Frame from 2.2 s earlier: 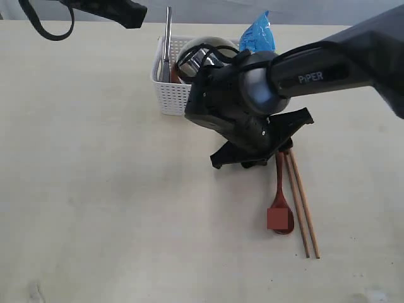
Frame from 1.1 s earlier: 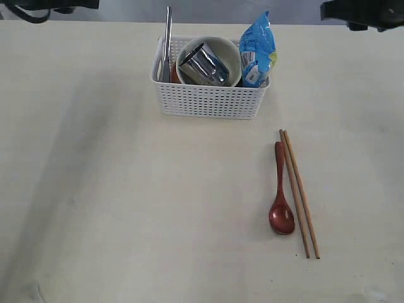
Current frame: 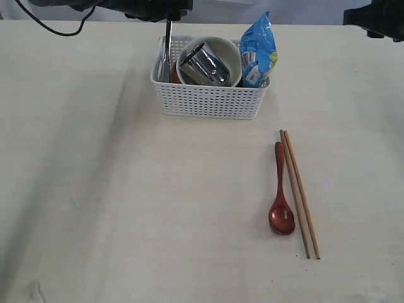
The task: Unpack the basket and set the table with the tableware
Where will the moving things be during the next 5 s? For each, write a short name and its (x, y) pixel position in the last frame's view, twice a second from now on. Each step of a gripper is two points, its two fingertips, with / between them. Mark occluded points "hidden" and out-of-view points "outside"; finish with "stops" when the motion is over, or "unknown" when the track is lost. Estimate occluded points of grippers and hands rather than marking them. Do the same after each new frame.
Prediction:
steel table knife: (167, 54) (167, 54) (162, 53) (158, 45) (152, 27) (127, 20) (106, 31) (120, 46) (130, 60) (140, 73) (145, 80)
white plastic basket: (210, 80) (210, 80) (205, 80) (202, 80) stops
blue snack bag: (258, 52) (258, 52) (252, 54) (248, 56) stops
shiny metal cup: (205, 66) (205, 66) (200, 66) (197, 66) (195, 66) (195, 66) (195, 66) (195, 66) hidden hidden hidden
pale ceramic bowl: (209, 63) (209, 63) (204, 64) (200, 64) (198, 64) (198, 64) (198, 64) (198, 64) hidden hidden hidden
robot's left gripper: (158, 10)/(188, 12) (158, 14)/(185, 16) (164, 15)/(179, 16) (171, 15)/(173, 15) outside outside outside outside outside outside outside
robot's right gripper: (363, 22)/(391, 20) (363, 20)/(390, 19) (362, 19)/(389, 18) (360, 16)/(387, 15) (360, 14)/(387, 13) (297, 21)/(322, 16) (185, 22)/(211, 13) (154, 31)/(186, 19) (134, 40)/(163, 21) (130, 52)/(158, 35) (114, 53)/(144, 36)

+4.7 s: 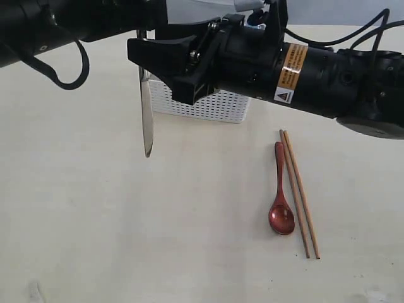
steel table knife: (145, 79) (145, 80) (146, 82) (154, 85) (187, 91) (163, 147) (153, 186) (153, 196) (157, 195) (161, 194) (161, 194)
robot's right gripper: (126, 47)/(154, 32) (115, 48)/(143, 34) (124, 53)/(145, 45) (127, 60)/(134, 56) (165, 71)/(172, 70) (161, 126)/(169, 127) (147, 177)/(155, 177) (147, 180)/(154, 181) (132, 171)/(160, 175) (179, 9)/(219, 7) outside

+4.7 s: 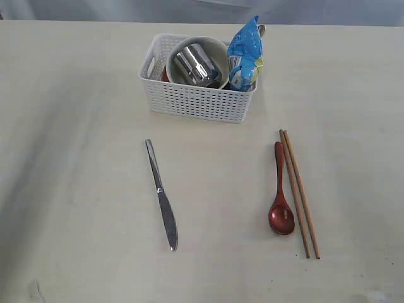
steel fork: (249, 66) (249, 66) (249, 66) (249, 66) (252, 56) (261, 29) (268, 4) (276, 1) (278, 23) (276, 27) (250, 38)
blue snack bag: (246, 57) (246, 57) (246, 57) (246, 57) (242, 56) (237, 55) (237, 56) (244, 58) stops
robot's left gripper: outside (75, 2)/(115, 4) (92, 21)/(129, 25) (92, 20)/(129, 25) (92, 20)/(129, 25) (92, 20)/(129, 25) (92, 18)/(129, 26) (102, 9)/(124, 15) (177, 22)/(201, 38) (212, 31)/(244, 46) (212, 94)/(237, 108)
robot's right gripper: outside outside (277, 18)/(297, 22) (251, 25)/(268, 31) (251, 30)/(252, 30) outside outside outside outside outside outside

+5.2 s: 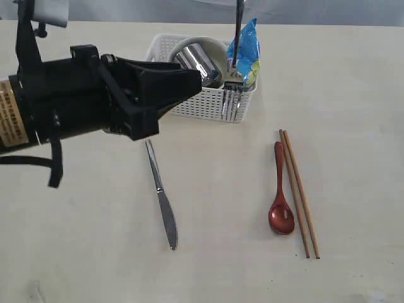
steel fork: (237, 45) (221, 57) (207, 76) (193, 95) (173, 94) (152, 89) (152, 88) (152, 89) (152, 98) (152, 102) (143, 85)
robot's left gripper: (180, 73)/(200, 82) (154, 68)/(159, 75) (157, 72)/(163, 81) (156, 77)/(166, 94) (170, 86)/(179, 107) (176, 90)/(181, 104) (180, 99)/(180, 99) (180, 98)/(180, 98) (178, 97)/(178, 97) (172, 80)/(172, 80) (158, 62)/(158, 62)
robot's right gripper: outside outside outside (137, 14)/(137, 13) (139, 16)/(139, 16) outside outside outside outside (127, 13)/(166, 4) (150, 51)/(190, 35)

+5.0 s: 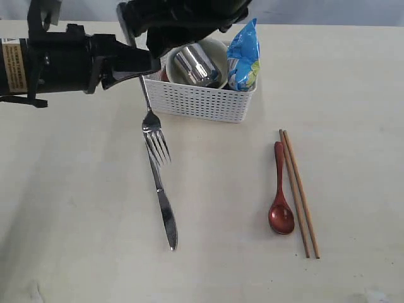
steel fork: (143, 85) (132, 74) (132, 75) (136, 74) (140, 91) (185, 140) (184, 196) (178, 209) (174, 211) (170, 213) (167, 217)
robot's left gripper: (158, 62)/(158, 62) (146, 53)/(146, 53) (146, 53)/(146, 53) (146, 56)/(146, 56) (142, 62)/(149, 50) (105, 57)/(112, 38) (95, 55)/(101, 37) (95, 57)/(102, 39) (96, 57)/(102, 39) (96, 59)/(103, 42) (96, 60)/(103, 43)
robot's right gripper: (150, 51)/(190, 35) (150, 83)/(188, 72) (120, 98)/(158, 88) (124, 87)/(140, 83) (127, 93)/(130, 92) (181, 136)/(183, 136) (175, 206)/(177, 205) (175, 213)/(178, 212) (165, 220)/(167, 220) (160, 217)/(163, 217) (165, 222)/(167, 221)

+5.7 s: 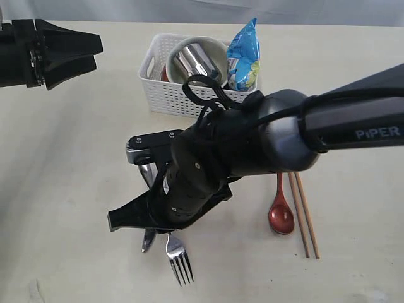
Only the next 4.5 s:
steel fork: (164, 222) (176, 208) (187, 194) (183, 196) (182, 196) (181, 195) (178, 197) stops
robot's left gripper: (97, 62)/(103, 45) (97, 62)/(103, 46) (97, 61)/(103, 46) (97, 61)/(103, 46) (97, 61)/(103, 46) (97, 62)/(103, 46) (97, 63)/(103, 47) (98, 66)/(104, 52) (86, 73)/(99, 62) (83, 75)/(97, 65)
robot's right gripper: (157, 226)/(160, 226) (177, 177)/(179, 177) (181, 197)/(184, 197) (176, 199)/(178, 199) (174, 196)/(176, 197) (175, 198)/(177, 198) (163, 193)/(188, 201) (195, 112)/(223, 116) (198, 35)/(237, 26) (181, 60)/(212, 46)

